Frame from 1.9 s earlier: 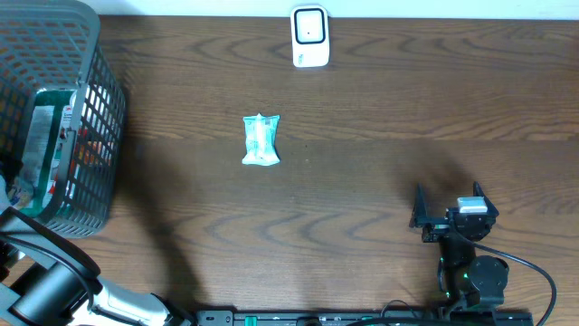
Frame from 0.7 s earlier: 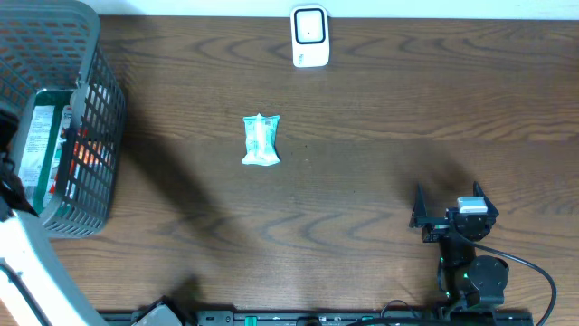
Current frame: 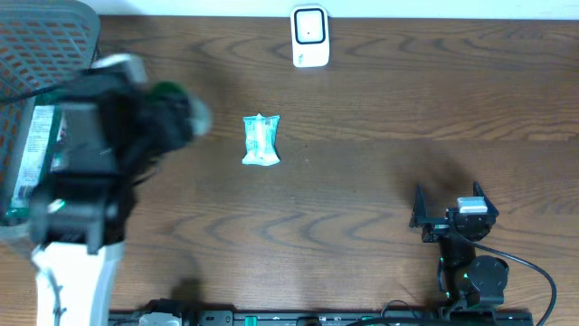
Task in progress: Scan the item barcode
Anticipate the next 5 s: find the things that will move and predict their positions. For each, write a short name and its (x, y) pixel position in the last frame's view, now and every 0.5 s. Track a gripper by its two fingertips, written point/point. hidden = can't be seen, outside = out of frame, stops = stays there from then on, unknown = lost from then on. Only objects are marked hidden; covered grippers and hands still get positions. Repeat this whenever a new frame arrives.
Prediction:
green-lidded jar: (184, 107) (298, 175) (305, 192) (310, 206) (311, 204) (312, 202) (312, 202) (312, 202) (316, 203) (318, 204) (313, 202)
robot's left gripper: (158, 113)/(189, 102) (283, 160)/(311, 164) (299, 183)/(326, 189) (302, 188)/(327, 195) (300, 174)/(336, 184) (285, 171)/(290, 172) (277, 180)/(282, 181) (289, 187)/(295, 188) (291, 199)/(297, 201) (305, 208)/(311, 209) (313, 197)/(319, 198)

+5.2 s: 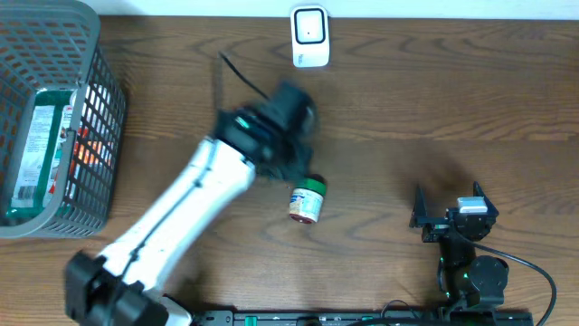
small orange box: (90, 153) (90, 153) (90, 153) (90, 153) (90, 153) (89, 154) (74, 147) (43, 127) (104, 125) (190, 143) hidden
robot's left gripper: (289, 169)/(297, 170) (53, 74)/(94, 52) outside/(20, 102) (41, 152)/(71, 132) (63, 158)/(91, 137) (73, 164)/(93, 137) (86, 160)/(93, 148) (26, 133)/(35, 119) (26, 117)/(39, 100) (176, 132)/(193, 126) (243, 161)/(257, 161)

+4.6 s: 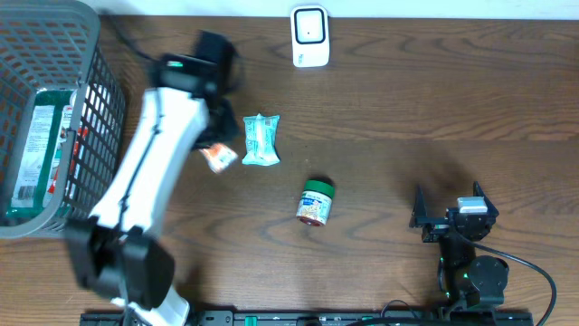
small orange box: (218, 156) hidden hidden hidden (242, 187) stops
robot's left gripper: (201, 145)/(217, 141) (248, 165)/(262, 166) (242, 161)/(258, 163) (231, 169)/(260, 174) (224, 146)/(254, 148) (89, 87)/(127, 67) outside/(9, 88) (29, 141)/(60, 123) (45, 165)/(74, 149) (61, 166)/(80, 155) (58, 172)/(77, 161)

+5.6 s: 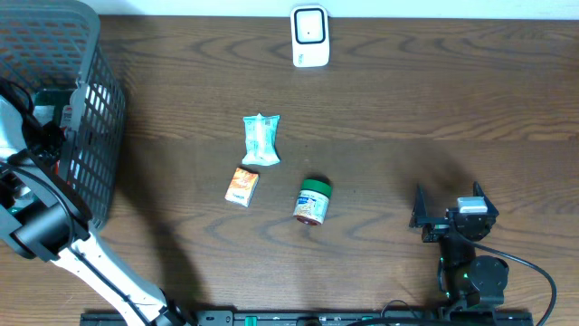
red stick sachet: (61, 156) (74, 158) (100, 110) (129, 68) (200, 123) (237, 152) stops
robot's left gripper: (55, 173)/(74, 159) (63, 163)/(64, 162) outside (140, 63)/(140, 63) (236, 116)/(237, 116) (202, 117)/(230, 114) (30, 44)/(67, 18) (29, 80)/(65, 53) (55, 103)/(92, 82) (66, 111)/(103, 92) (48, 112)/(71, 82)

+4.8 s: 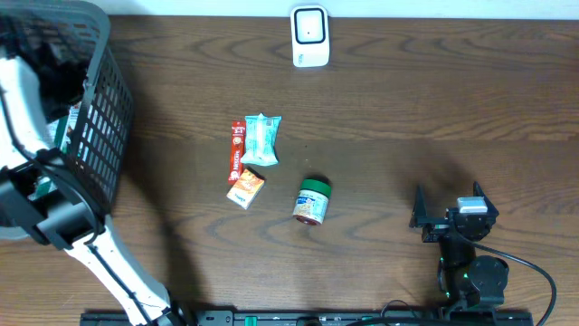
white round container: (101, 103) (101, 103) (101, 103) (101, 103) (101, 103) (101, 103) (101, 104) (101, 109) (81, 100) (52, 82) (105, 81)
robot's left gripper: (69, 111)/(100, 87) (55, 106)/(80, 77) (69, 103)/(100, 78) (85, 113)/(112, 91) (78, 116)/(104, 94) (78, 115)/(104, 88) (87, 111)/(114, 86) (95, 113)/(119, 94) (75, 112)/(99, 92) (24, 78)/(56, 54) (71, 84)/(109, 60)

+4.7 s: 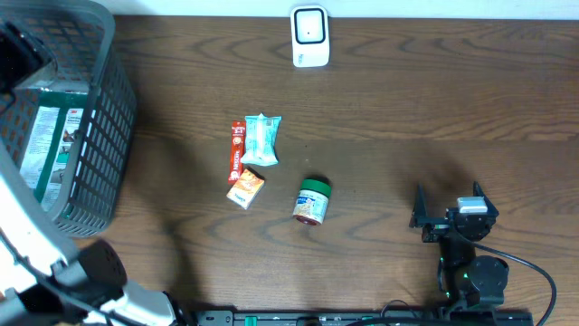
white round container: (38, 72) (149, 86) (242, 115) (317, 139) (321, 144) (324, 149) stops
robot's left gripper: (11, 78)/(44, 49) (134, 87)/(173, 69) (256, 116)/(292, 107) (304, 141)/(337, 134) (303, 148)/(341, 139) (302, 142)/(342, 135) (206, 94)/(253, 81) (34, 104)/(70, 64) outside/(18, 84) outside/(26, 90) (1, 150)/(36, 114)

